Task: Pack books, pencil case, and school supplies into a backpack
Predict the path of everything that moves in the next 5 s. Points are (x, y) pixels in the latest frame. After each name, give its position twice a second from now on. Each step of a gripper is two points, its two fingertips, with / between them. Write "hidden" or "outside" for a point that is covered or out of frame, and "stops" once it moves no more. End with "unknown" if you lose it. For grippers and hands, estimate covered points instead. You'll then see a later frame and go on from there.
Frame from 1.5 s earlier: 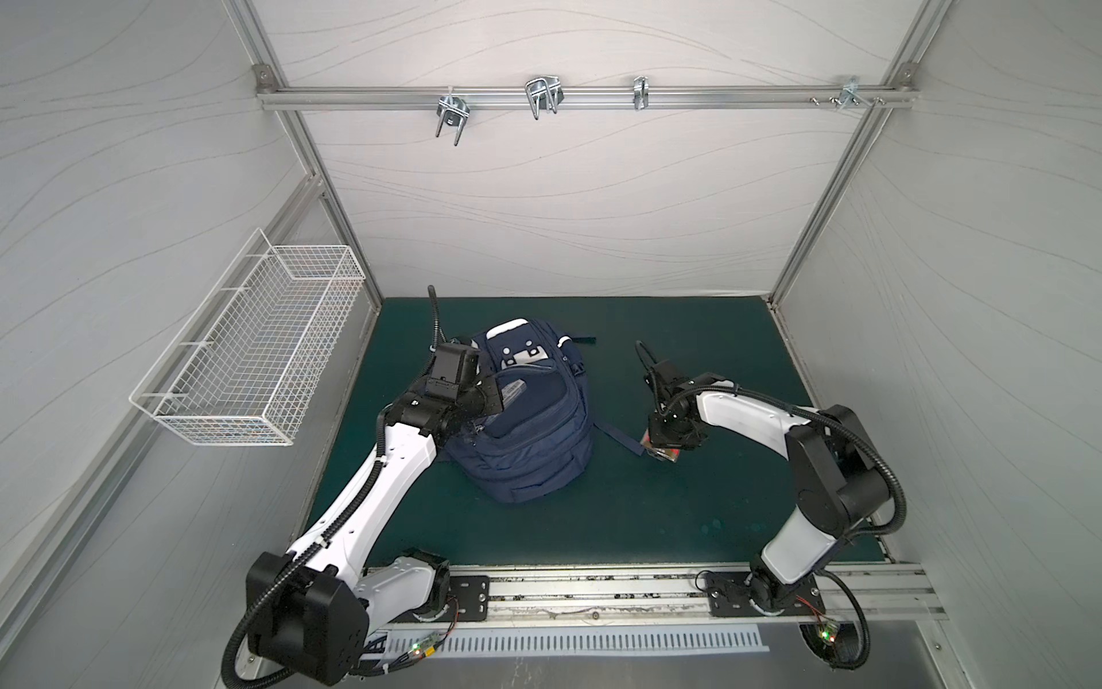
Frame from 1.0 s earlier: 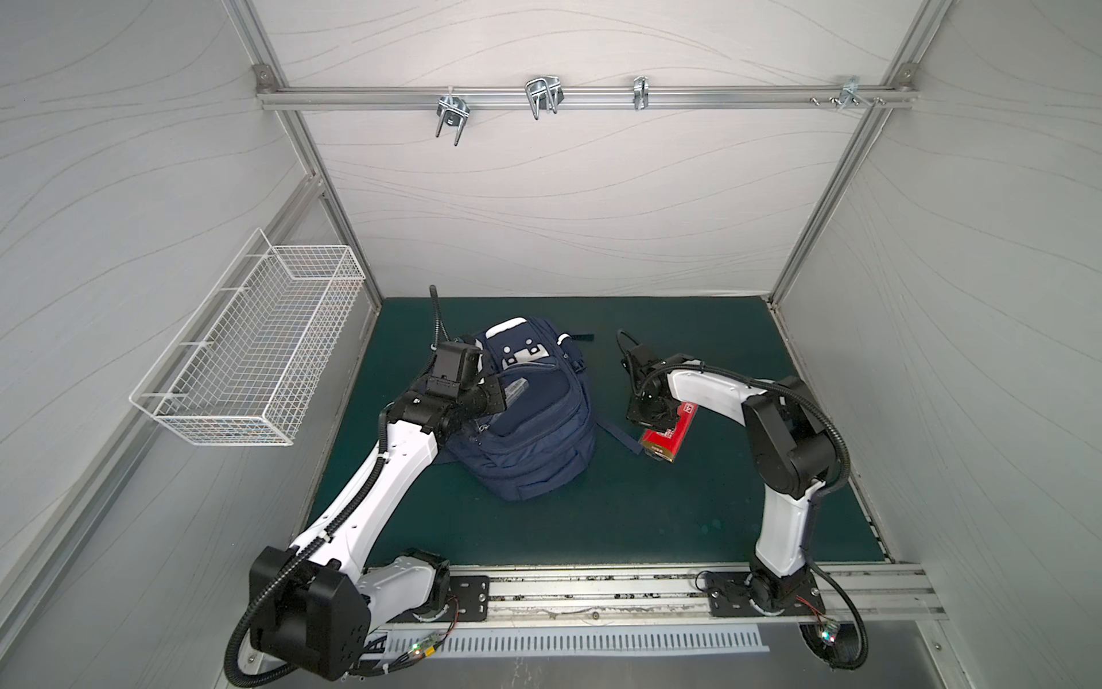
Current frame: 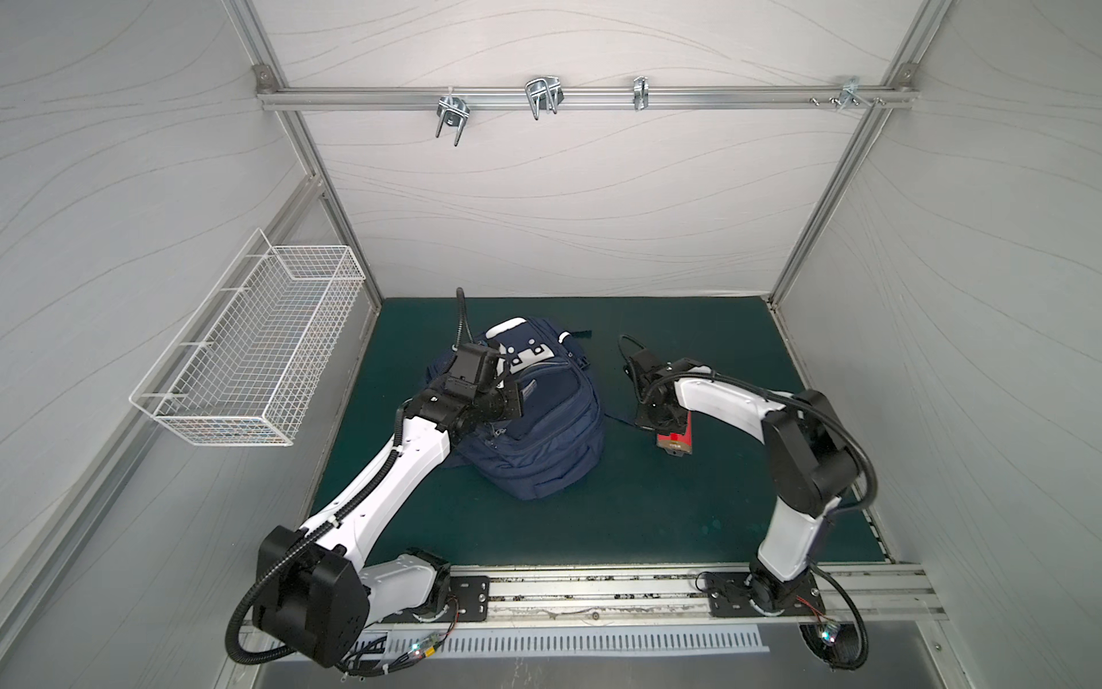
navy blue backpack: (525, 407) (535, 407) (544, 408) stops
red flat packet: (675, 427) (627, 427) (579, 427) (597, 424) (636, 460) (650, 477) (653, 481) (651, 478) (625, 446) (583, 410) (568, 411)
left gripper: (520, 400)/(518, 410) (529, 400)/(528, 409) (539, 400)/(539, 408) stops
right gripper: (656, 429)/(677, 431) (610, 423)/(629, 425) (564, 416)/(581, 420) (569, 403)/(586, 413) (600, 397)/(607, 410) (634, 446)/(648, 455) (638, 475)/(659, 483) (630, 477)/(652, 486) (615, 452)/(630, 461) (578, 415)/(586, 426) (559, 401)/(570, 412)

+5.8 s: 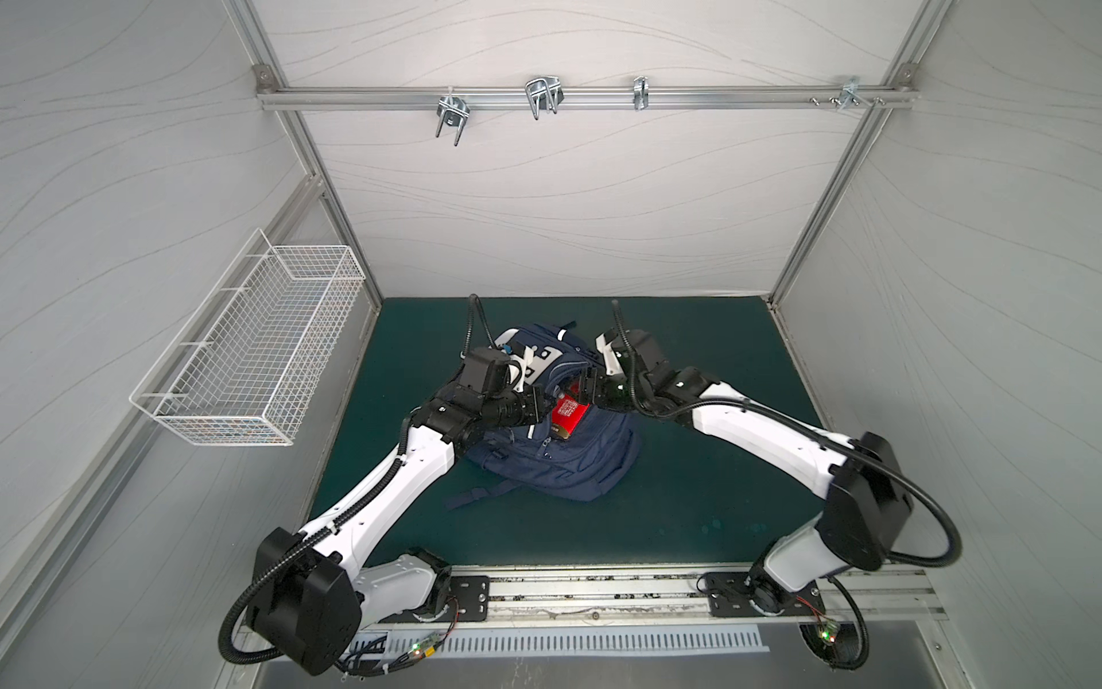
red flat packet: (573, 407) (577, 403) (577, 410) (577, 425) (575, 431) hidden hidden hidden hidden hidden hidden
left gripper: (542, 405)/(542, 413) (546, 406)/(546, 415) (548, 408)/(545, 421) (530, 423)/(524, 439) (516, 453)/(509, 468) (514, 449)/(508, 464) (510, 448)/(506, 461) (509, 447)/(506, 459) (519, 439)/(516, 448) (516, 427)/(512, 434) (511, 425)/(507, 433)
right gripper: (577, 391)/(585, 401) (596, 396)/(600, 409) (592, 406)/(599, 419) (607, 440)/(613, 454) (577, 482)/(585, 498) (544, 470)/(552, 484) (516, 456)/(523, 469) (510, 449)/(517, 461) (556, 451)/(562, 464) (583, 453)/(590, 466) (585, 453)/(592, 465)

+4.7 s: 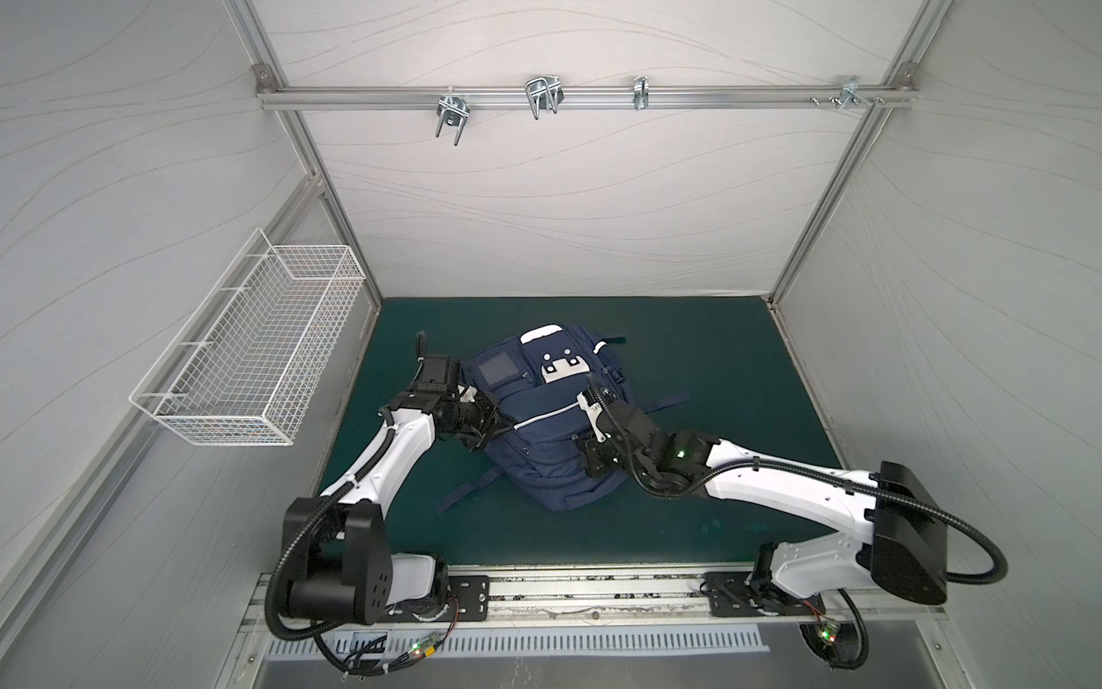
navy blue backpack: (548, 415) (548, 419) (549, 422) (551, 425) (563, 428) (576, 430) (574, 426) (577, 417) stops
left gripper: (510, 422)/(506, 429) (513, 428)/(509, 436) (521, 437)/(515, 447) (541, 440)/(533, 455) (552, 440)/(542, 458) (552, 438)/(538, 457) (549, 433)/(535, 452) (561, 423)/(543, 444) (550, 410)/(531, 431) (472, 401)/(467, 415) (458, 407)/(456, 422)
right gripper: (582, 453)/(589, 465) (586, 456)/(592, 468) (589, 462)/(594, 474) (588, 462)/(594, 474) (604, 460)/(611, 472) (628, 451)/(635, 463) (628, 435)/(635, 447) (638, 414)/(642, 426) (663, 406)/(665, 419) (709, 430)/(713, 447) (720, 419)/(721, 434)

